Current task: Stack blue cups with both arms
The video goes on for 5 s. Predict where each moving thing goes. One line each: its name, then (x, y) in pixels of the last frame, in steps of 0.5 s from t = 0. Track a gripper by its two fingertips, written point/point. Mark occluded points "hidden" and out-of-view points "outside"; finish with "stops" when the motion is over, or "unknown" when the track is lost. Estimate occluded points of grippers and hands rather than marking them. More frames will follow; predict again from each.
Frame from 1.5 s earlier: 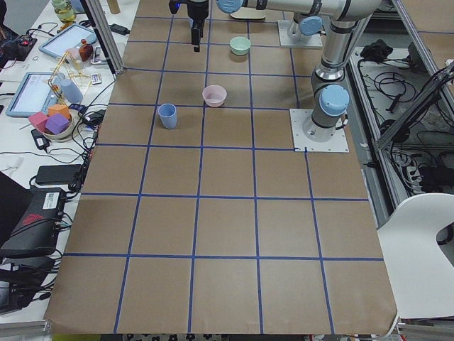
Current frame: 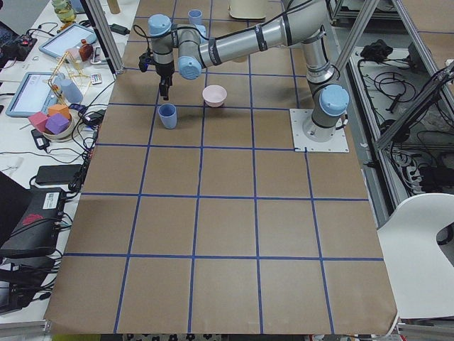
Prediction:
blue cup: (167, 116) (168, 106) (169, 96) (174, 84) (188, 68) (198, 62) (203, 64) stops
blue cup: (195, 19) (195, 19) (195, 19) (195, 19) hidden hidden hidden hidden hidden hidden (198, 37)
left gripper: (165, 100)/(165, 96) (166, 94)/(166, 90) (167, 88)/(167, 85) (172, 77)/(172, 74) (187, 62)/(187, 59) (195, 56)/(195, 53) (198, 56)/(198, 53) (201, 55)/(201, 52) (204, 52)/(204, 49) (207, 49)/(207, 46) (209, 47)/(209, 44)

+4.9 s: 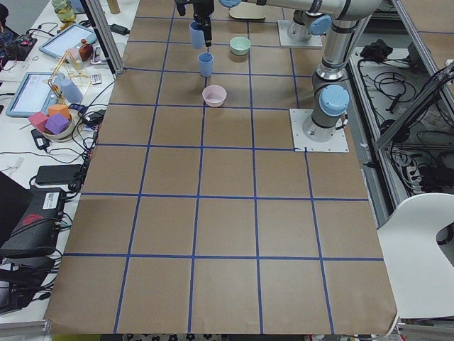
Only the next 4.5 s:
blue cup: (197, 35) (200, 43) (203, 51) (206, 57) stops
right gripper: (198, 28)/(198, 25) (200, 35)/(200, 33) (202, 43)/(202, 40) (204, 49)/(204, 47) (205, 43)/(205, 40) (205, 36)/(205, 34) (205, 32)/(205, 29) stops

